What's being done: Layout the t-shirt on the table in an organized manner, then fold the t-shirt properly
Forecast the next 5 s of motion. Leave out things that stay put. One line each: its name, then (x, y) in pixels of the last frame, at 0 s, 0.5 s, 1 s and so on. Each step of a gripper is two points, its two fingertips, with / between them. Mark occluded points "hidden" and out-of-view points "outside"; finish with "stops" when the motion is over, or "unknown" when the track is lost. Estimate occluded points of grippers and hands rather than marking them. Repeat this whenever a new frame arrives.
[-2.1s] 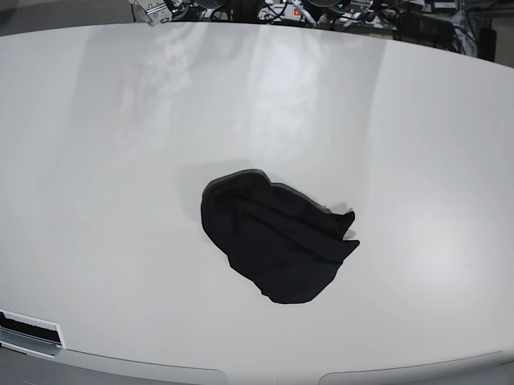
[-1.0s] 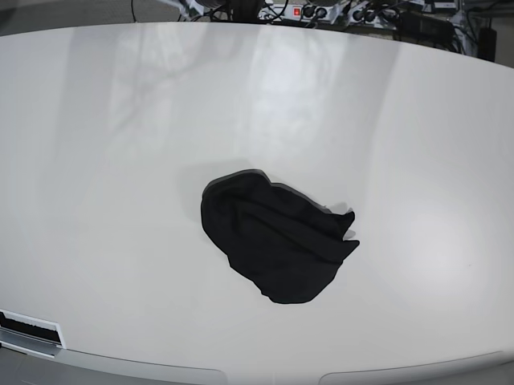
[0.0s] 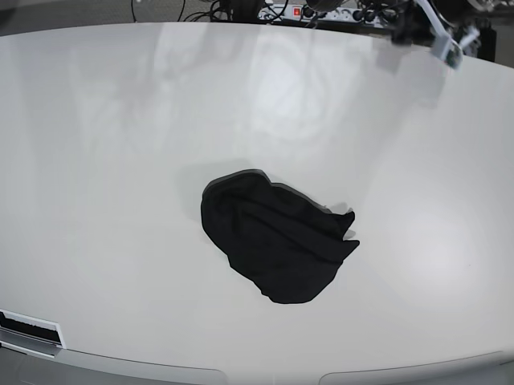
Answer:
black t-shirt: (275, 236) (275, 236) (275, 236) (283, 248) (235, 264) (192, 262) (209, 240) (209, 220) (191, 216) (181, 218) (175, 220)
robot's left gripper: (409, 43)/(408, 43) (404, 164)/(403, 164) (356, 192)/(356, 192) (359, 203)/(359, 202) (360, 201)/(360, 200) (360, 200)/(360, 200) (360, 200)/(360, 200) (361, 195)/(361, 195) (361, 194)/(361, 194) (359, 192)/(359, 192) (332, 204)/(315, 187)
robot's right gripper: (151, 1)/(149, 2) (204, 145)/(203, 146) (250, 219)/(226, 235) (247, 263)/(245, 264) (223, 364)/(220, 365) (140, 345)/(137, 345) (231, 285)/(229, 286) (199, 216)/(197, 218) (114, 255)/(79, 264) (155, 254)/(122, 270) (226, 182)/(200, 211)

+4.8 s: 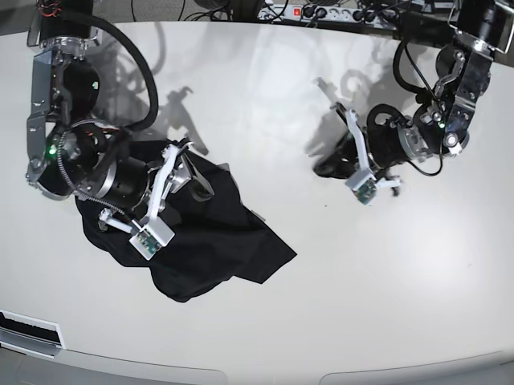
black t-shirt: (175, 220) (175, 220) (175, 221) (185, 219) (193, 207) (195, 199) stops
robot's left gripper: (332, 179)/(330, 176) (338, 206)/(321, 190) (339, 205)/(322, 189) (341, 205)/(324, 188) (347, 204)/(330, 187) (347, 203)/(330, 186) (359, 207)/(342, 191) stops
robot's right gripper: (213, 194)/(186, 220) (233, 179)/(210, 207) (211, 198)/(206, 203) (239, 228)/(235, 233) (189, 223)/(188, 224) (250, 159)/(231, 185) (269, 147)/(255, 170) (279, 162)/(264, 181) (284, 151)/(268, 173) (282, 155)/(272, 171) (269, 174)/(268, 176)

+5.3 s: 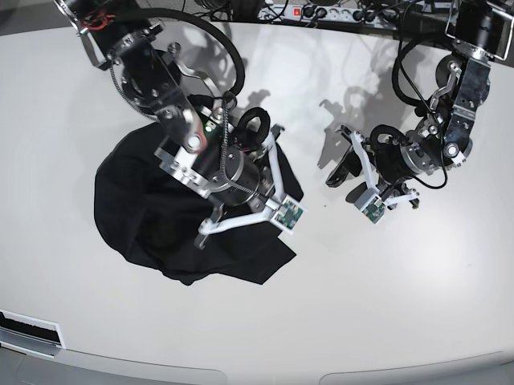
black t-shirt: (195, 199) (192, 197) (190, 192) (189, 182) (179, 181) (173, 181) (172, 182) (171, 182) (161, 181) (141, 178) (136, 172)
robot's left gripper: (362, 204)/(344, 189) (366, 204)/(349, 189) (338, 208)/(321, 192) (306, 205)/(290, 187) (323, 216)/(305, 199) (324, 214)/(307, 197) (347, 219)/(329, 203) (354, 220)/(336, 205) stops
robot's right gripper: (267, 212)/(266, 214) (199, 202)/(196, 205) (229, 133)/(227, 135) (231, 75)/(230, 78) (104, 128)/(102, 129) (124, 145)/(92, 164) (232, 108)/(209, 136) (241, 127)/(222, 151) (230, 187)/(228, 190) (54, 269)/(50, 270) outside

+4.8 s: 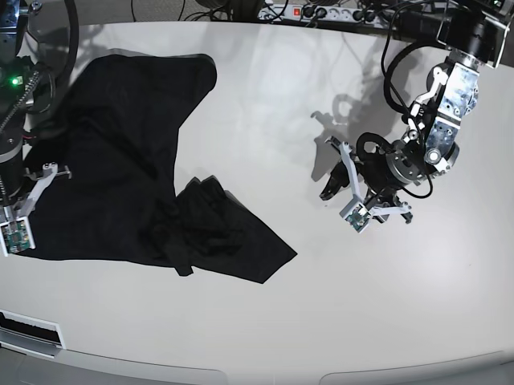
black t-shirt: (137, 175) (135, 167) (135, 164) (135, 164) (135, 164) (155, 160) (188, 153) (193, 151) (193, 151) (206, 144) (224, 133)
robot's left gripper: (357, 220)/(339, 205) (360, 220)/(342, 204) (369, 219)/(351, 203) (370, 217)/(352, 201) (384, 215)/(367, 199) (384, 216)/(367, 201) (385, 217)/(368, 201) (386, 217)/(369, 201) (387, 215)/(370, 200) (392, 215)/(375, 199) (406, 220)/(389, 204)
robot's right gripper: (15, 251)/(11, 252) (8, 222)/(4, 223) outside (162, 221)/(135, 240) (218, 204)/(193, 220) (244, 192)/(242, 193) (350, 178)/(327, 201) (303, 189)/(286, 217) (297, 176)/(273, 199) (324, 149)/(323, 151) (305, 95)/(304, 97)

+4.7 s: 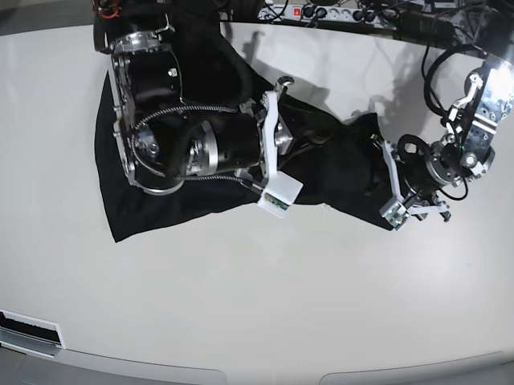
black t-shirt: (221, 136) (227, 131) (230, 128) (230, 127) (232, 134) (226, 142) (222, 143) (246, 133) (298, 116) (309, 120) (322, 131)
robot's left gripper: (397, 216)/(380, 200) (409, 222)/(393, 205) (405, 241)/(405, 241) (372, 190)/(372, 190) (357, 155)/(357, 154) (302, 135)/(302, 134) (357, 216)/(357, 215) (410, 243)/(409, 243) (405, 240)/(405, 240) (337, 177)/(337, 177) (386, 216)/(386, 216)
robot's right gripper: (335, 131)/(333, 133) (311, 88)/(310, 90) (257, 153)/(250, 164) (193, 118)/(192, 119) (173, 136)/(172, 137) (206, 259)/(205, 260) (188, 226)/(187, 226) (235, 202)/(234, 203) (318, 228)/(318, 229) (284, 189)/(284, 190) (293, 147)/(292, 148)

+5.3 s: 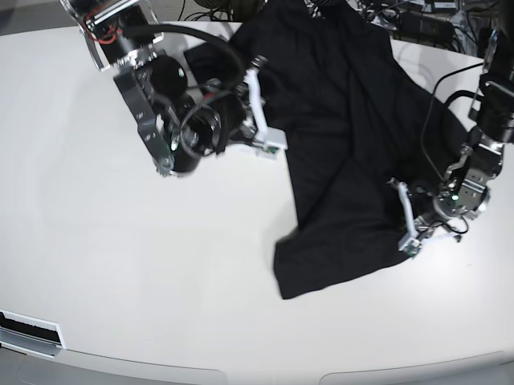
black t-shirt: (341, 140) (347, 140) (322, 144) (320, 146) (309, 149) (289, 154) (278, 157) (273, 158) (272, 158) (274, 154) (283, 143)
robot's left gripper: (410, 218)/(410, 218) (427, 214)/(426, 214) (442, 210)/(441, 210) (449, 205)/(449, 205) (448, 202)/(448, 202) (471, 206)/(470, 206) (431, 175)/(431, 175) (419, 104)/(419, 104) (416, 84)/(416, 84) (429, 83)/(429, 83) (430, 85)/(430, 84)
robot's right gripper: (271, 92)/(270, 93) (248, 127)/(247, 128) (135, 194)/(134, 195) (188, 172)/(187, 173) (188, 168)/(187, 169) (107, 209)/(106, 209) (127, 212)/(126, 212) (138, 197)/(137, 197) (138, 196)/(137, 196) (103, 200)/(102, 200) (132, 193)/(131, 194)

